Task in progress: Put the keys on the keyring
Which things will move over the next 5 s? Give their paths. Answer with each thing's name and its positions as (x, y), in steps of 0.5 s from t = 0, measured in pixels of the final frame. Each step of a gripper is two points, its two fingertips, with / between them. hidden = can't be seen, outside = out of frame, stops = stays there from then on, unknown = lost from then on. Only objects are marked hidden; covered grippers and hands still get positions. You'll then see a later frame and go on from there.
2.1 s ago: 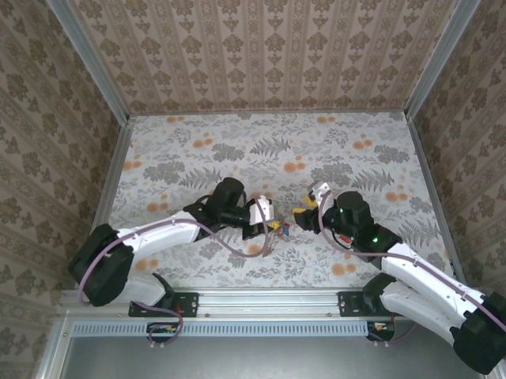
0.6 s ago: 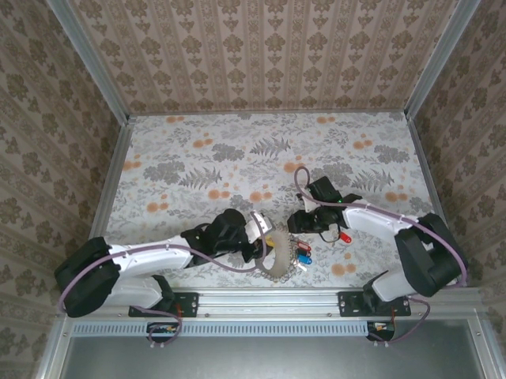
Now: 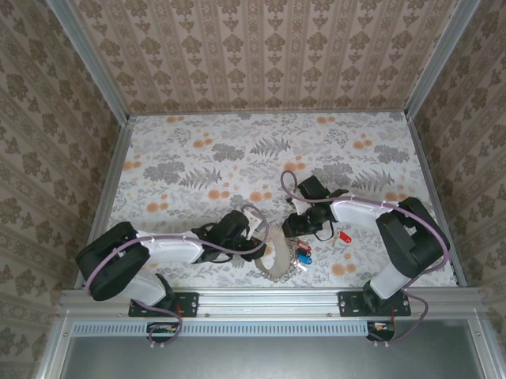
metal keyring plate with small rings: (274, 252) (276, 253) (274, 245) (272, 230) (270, 215) (267, 202) (263, 193) (265, 185) (270, 175) stops
key with blue tag: (303, 261) (305, 263) (301, 256) (294, 245) (286, 235) (279, 225) (270, 217) (272, 214) (278, 203) hidden hidden
key with red tag: (303, 246) (303, 249) (299, 244) (294, 235) (289, 225) (284, 215) (277, 207) (280, 204) (287, 194) stops
robot's left gripper: (260, 245)/(264, 248) (265, 245)/(268, 247) (250, 217)/(262, 220) (249, 207)/(258, 209) (257, 204)/(257, 204) (255, 187)/(255, 187) (251, 186)/(251, 186) (250, 179)/(250, 179) (257, 166)/(257, 166) stops
robot's right gripper: (285, 234)/(294, 233) (286, 235)/(289, 235) (286, 218)/(287, 217) (286, 196)/(287, 196) (288, 193)/(288, 193) (299, 183)/(317, 184) (316, 183)/(335, 182) (292, 209)/(300, 200) (270, 213)/(274, 207) (275, 206)/(280, 200) (285, 199)/(291, 194)

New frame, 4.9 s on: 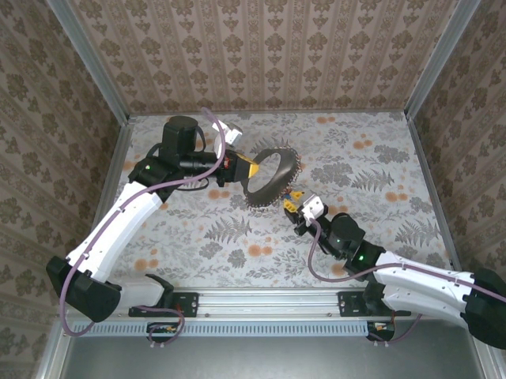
metal keyring plate with small rings: (271, 178) (268, 182) (255, 187) (251, 190) (255, 189) (257, 187) stops
key with blue tag: hidden (275, 210) (256, 211) (248, 213) hidden hidden hidden hidden hidden hidden hidden
key with red tag: (289, 192) (284, 196) (269, 202) (262, 205) (266, 205) hidden hidden hidden (271, 203) stops
robot's left gripper: (257, 168)/(257, 168) (255, 174)/(255, 174) (247, 177)/(247, 177) (248, 180)/(248, 180) (251, 179)/(251, 179) (252, 177)/(252, 177) stops
robot's right gripper: (285, 199)/(291, 194) (286, 202)/(292, 197) (284, 213)/(289, 207) (265, 222)/(267, 218) (248, 221)/(250, 218) (249, 211)/(251, 208) (255, 206)/(258, 203) (257, 208)/(260, 204) (257, 212)/(259, 208) (253, 211)/(256, 206) (254, 209)/(257, 205)

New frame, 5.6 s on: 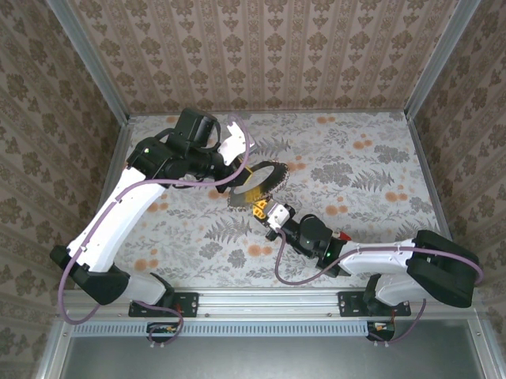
metal keyring plate with small rings: (258, 184) (257, 183) (257, 181) (256, 181) (254, 180) (252, 180) (254, 183) (255, 192) (259, 205) (264, 211) (265, 205)
key with red tag: (270, 198) (269, 198) (269, 198) (268, 197) (267, 196) (267, 193) (271, 191) hidden hidden hidden (277, 218)
robot's left gripper: (252, 175)/(252, 175) (251, 173)/(251, 173) (251, 172)/(251, 172) (250, 172)/(250, 172) (249, 171)/(249, 171) (239, 167)/(239, 167) (241, 174)/(241, 174) (241, 186)/(242, 185) (245, 210)/(251, 206) (236, 215)/(245, 211) (241, 199)/(250, 199)
robot's right gripper: (254, 206)/(256, 203) (251, 207)/(254, 204) (252, 204)/(256, 200) (252, 202)/(256, 199) (254, 199)/(255, 199) (259, 197)/(260, 197) (269, 201)/(270, 200) (272, 205)/(273, 205) (275, 211)/(275, 210) (280, 214)/(281, 214) (279, 203)/(279, 202)

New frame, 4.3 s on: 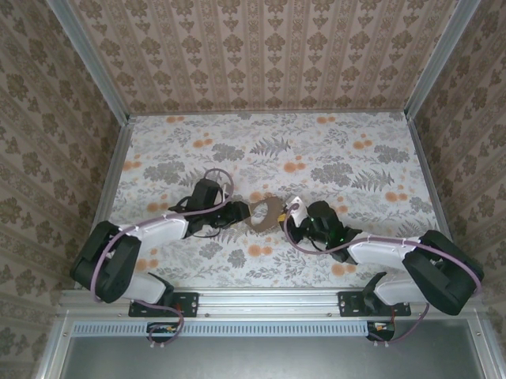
metal keyring plate with small rings: (264, 214) (265, 207) (270, 205) (272, 208) (273, 210) (274, 207) (273, 208) (272, 214) (270, 222) (271, 227) (272, 229)
key with red tag: hidden (277, 218) hidden hidden (269, 214) hidden hidden hidden (281, 230) stops
robot's left gripper: (241, 218)/(250, 214) (235, 206)/(244, 205) (255, 193)/(262, 193) (265, 213)/(269, 213) (262, 220)/(265, 220) (263, 219)/(266, 219) (264, 196)/(269, 197) (262, 189)/(266, 191) (264, 213)/(266, 219) (268, 205)/(268, 213) (275, 217)/(274, 225)
robot's right gripper: (279, 219)/(279, 218) (280, 206)/(280, 206) (279, 206)/(280, 205) (280, 217)/(280, 217) (281, 226)/(282, 225) (280, 219)/(281, 219) (283, 204)/(284, 204) (284, 207)/(285, 206) (278, 219)/(278, 218) stops

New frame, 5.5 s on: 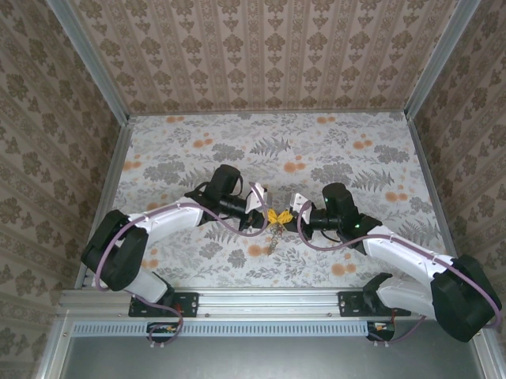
metal keyring plate with small rings: (274, 231) (275, 231) (275, 232) (275, 232) (275, 232) (273, 230) (273, 230) (269, 227) (268, 225) (266, 227) (263, 236)
key with red tag: (281, 230) (281, 231) (280, 230) (281, 229) (280, 229) (280, 230) (279, 229) (279, 228) (279, 228) (278, 231) (275, 240)
robot's left gripper: (276, 220)/(276, 222) (276, 221)/(276, 221) (276, 220)/(276, 220) (275, 220)/(275, 220) (275, 219)/(275, 219) (275, 219)/(275, 219) (275, 217)/(275, 221) (275, 216)/(275, 219) (275, 217)/(275, 219) (275, 219)/(275, 219) (273, 231)/(273, 231)
robot's right gripper: (278, 220)/(278, 220) (282, 224)/(283, 220) (283, 224)/(285, 218) (280, 218)/(281, 213) (282, 223)/(284, 216) (279, 221)/(280, 217) (279, 219)/(279, 218) (278, 218)/(278, 217) (277, 218)/(278, 217) (278, 220)/(278, 219) (278, 234)/(279, 231)

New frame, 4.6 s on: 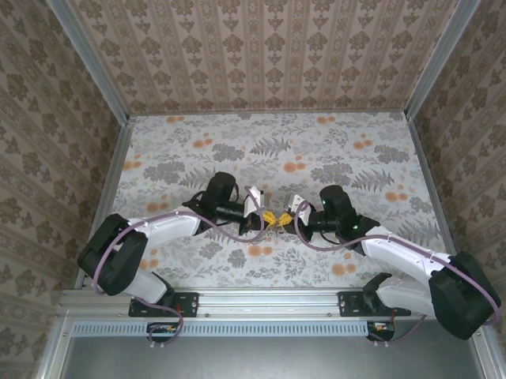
metal keyring plate with small rings: (266, 228) (263, 238) stops
key with red tag: (277, 232) (274, 242) (274, 242) hidden hidden hidden hidden hidden hidden hidden hidden
robot's left gripper: (275, 222)/(275, 222) (273, 231)/(273, 231) (272, 232)/(272, 232) (273, 231)/(273, 231) (273, 230)/(273, 230) (273, 230)/(273, 230) (273, 230)/(273, 230) (272, 229)/(272, 230) (272, 223)/(272, 227) stops
robot's right gripper: (278, 223)/(278, 222) (280, 235)/(281, 231) (278, 235)/(280, 230) (276, 233)/(278, 227) (277, 230)/(278, 227) (277, 230)/(277, 229) (275, 230)/(276, 226) (276, 229)/(276, 228) (274, 225)/(274, 224) (275, 225)/(275, 224) (288, 213)/(296, 204)

